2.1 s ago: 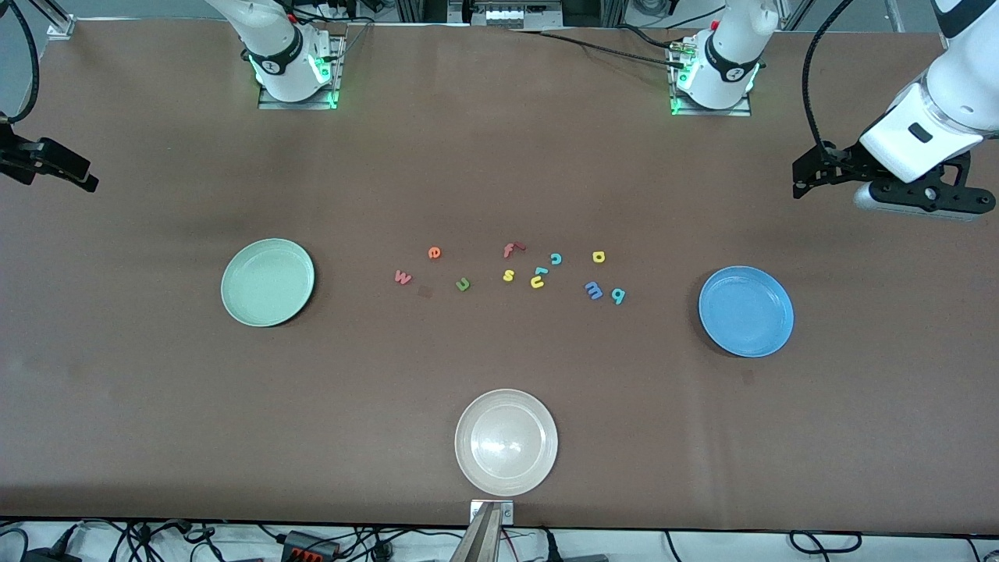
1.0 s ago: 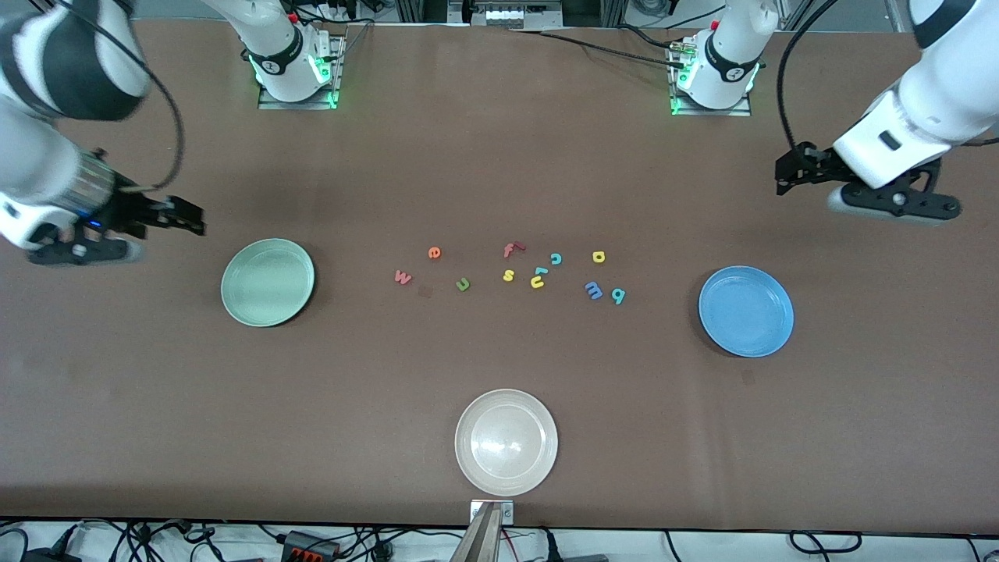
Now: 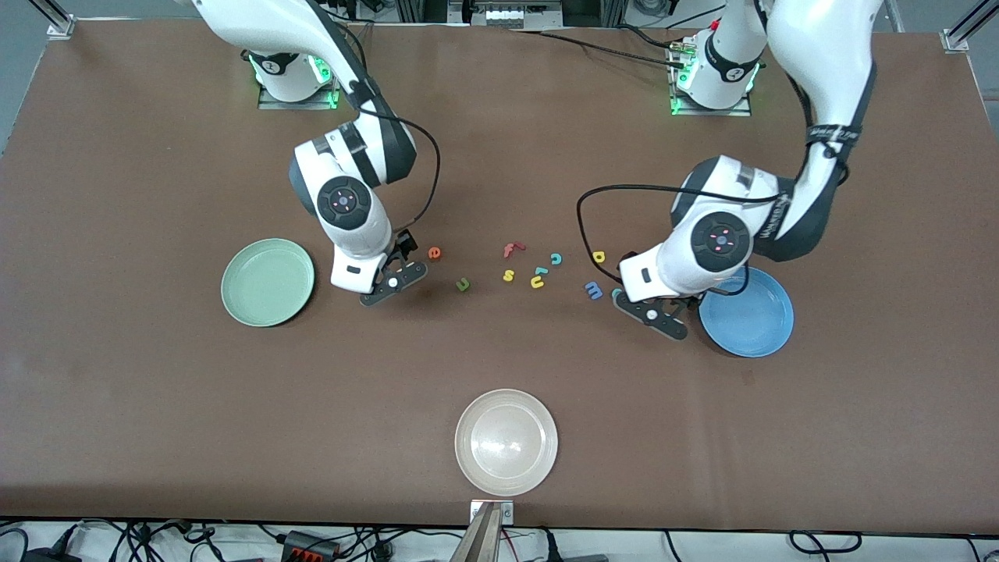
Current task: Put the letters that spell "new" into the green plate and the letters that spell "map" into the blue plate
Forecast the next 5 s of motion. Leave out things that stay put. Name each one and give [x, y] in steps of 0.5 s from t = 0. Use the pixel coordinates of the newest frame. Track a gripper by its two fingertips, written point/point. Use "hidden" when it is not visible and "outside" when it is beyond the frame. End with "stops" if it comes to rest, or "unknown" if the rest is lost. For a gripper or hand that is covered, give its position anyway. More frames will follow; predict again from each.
teal letter p: [618, 295] hidden hidden hidden hidden hidden [716, 311] stops
robot's left gripper: [631, 276]/[672, 299] [611, 288]/[644, 309] [611, 292]/[630, 305] [616, 295]/[625, 302] [668, 302]/[679, 308] [715, 304]/[731, 310] [655, 283]/[695, 301] [580, 272]/[621, 277] [579, 292]/[618, 281] [585, 295]/[606, 289] [593, 297]/[604, 294]
robot's right gripper: [364, 278]/[401, 257] [382, 288]/[409, 270] [392, 284]/[415, 268] [396, 283]/[412, 271] [388, 286]/[397, 280] [295, 274]/[306, 269] [269, 268]/[280, 265] [266, 279]/[294, 271] [330, 266]/[372, 262] [393, 253]/[432, 255] [411, 249]/[445, 250]

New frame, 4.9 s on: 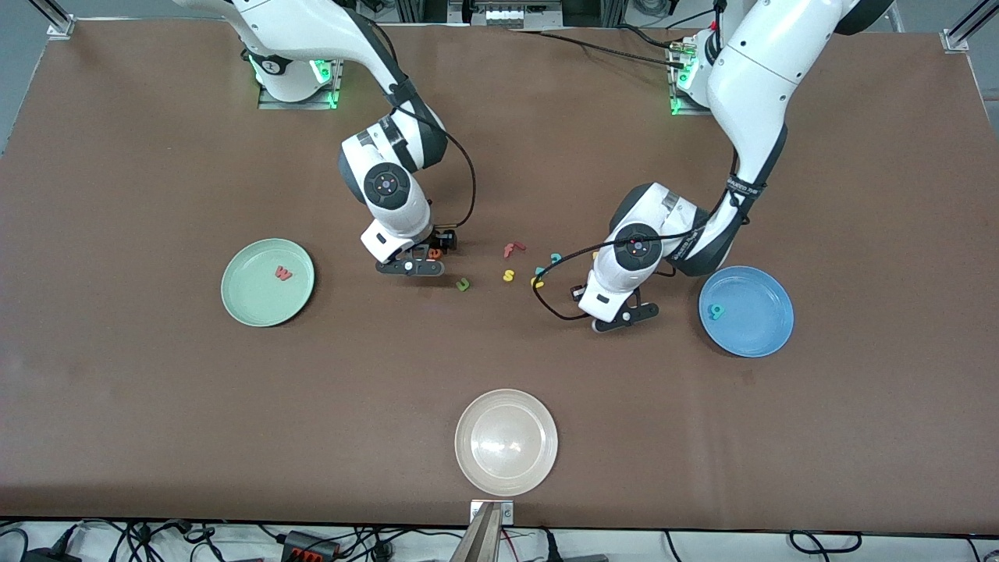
orange letter e: [435, 251] [435, 251] [435, 251] hidden hidden hidden hidden hidden [264, 279] stops
robot's left gripper: [590, 296]/[601, 293] [664, 293]/[677, 292] [741, 294]/[754, 296] [729, 290]/[754, 296] [655, 264]/[697, 278] [579, 243]/[619, 248] [584, 260]/[617, 265] [589, 259]/[608, 262] [592, 258]/[606, 260] [604, 265]/[618, 267] [669, 282]/[685, 285]
robot's right gripper: [408, 249]/[443, 250] [422, 251]/[450, 251] [428, 253]/[446, 253] [410, 265]/[422, 266] [293, 271]/[305, 273] [250, 268]/[262, 269] [254, 280]/[271, 281] [264, 291]/[308, 291] [364, 287]/[407, 279] [408, 289]/[443, 276] [432, 289]/[459, 273]

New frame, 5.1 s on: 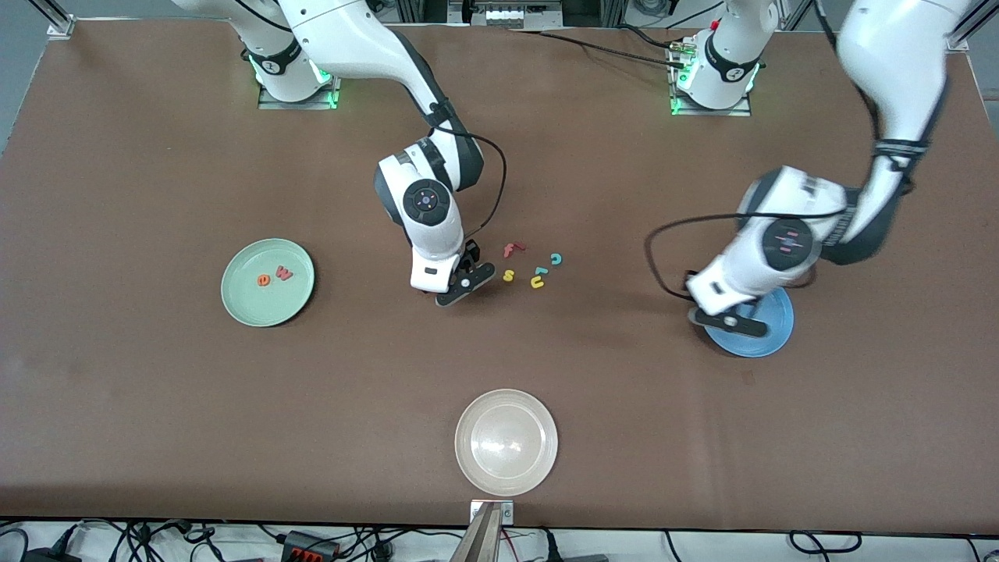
robot's left gripper: [703, 294]/[719, 297] [730, 302]/[756, 309] [716, 289]/[761, 305] [744, 248]/[798, 265] [791, 231]/[855, 244] [822, 203]/[889, 206] [810, 209]/[871, 213] [812, 208]/[874, 214] [817, 208]/[879, 214] [818, 207]/[880, 213] [819, 195]/[883, 201]
robot's right gripper: [438, 288]/[464, 271] [446, 289]/[470, 272] [453, 292]/[470, 280] [451, 293]/[460, 287] [325, 294]/[338, 291] [246, 269]/[259, 268] [237, 268]/[249, 267] [240, 271]/[252, 271] [216, 275]/[256, 275] [196, 285]/[240, 285] [204, 298]/[248, 304]

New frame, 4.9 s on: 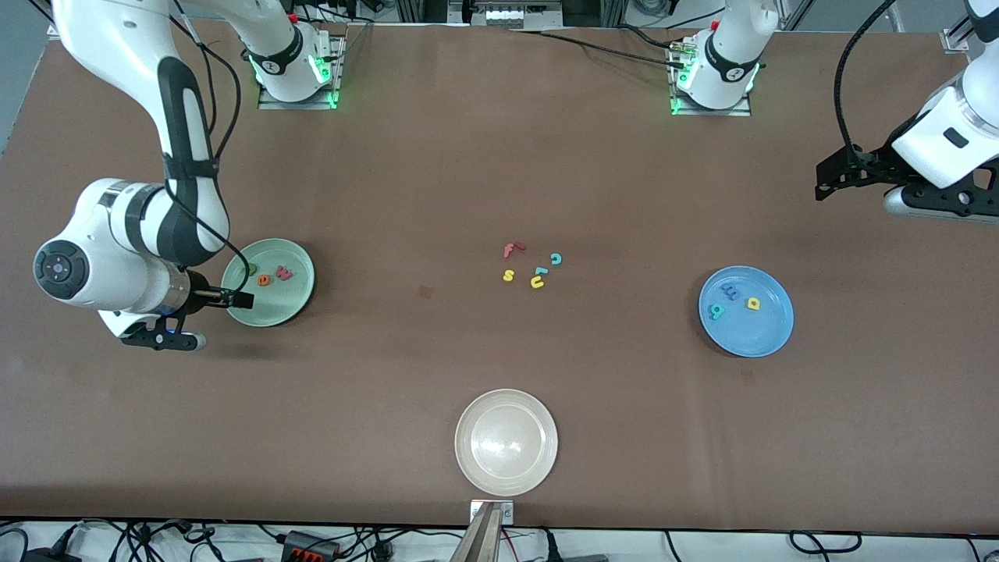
robot's right gripper: [206, 298]/[249, 303] [116, 277]/[168, 285] [5, 249]/[61, 263] outside/[41, 252] outside/[65, 242] [18, 208]/[81, 215] [28, 196]/[90, 203] stops

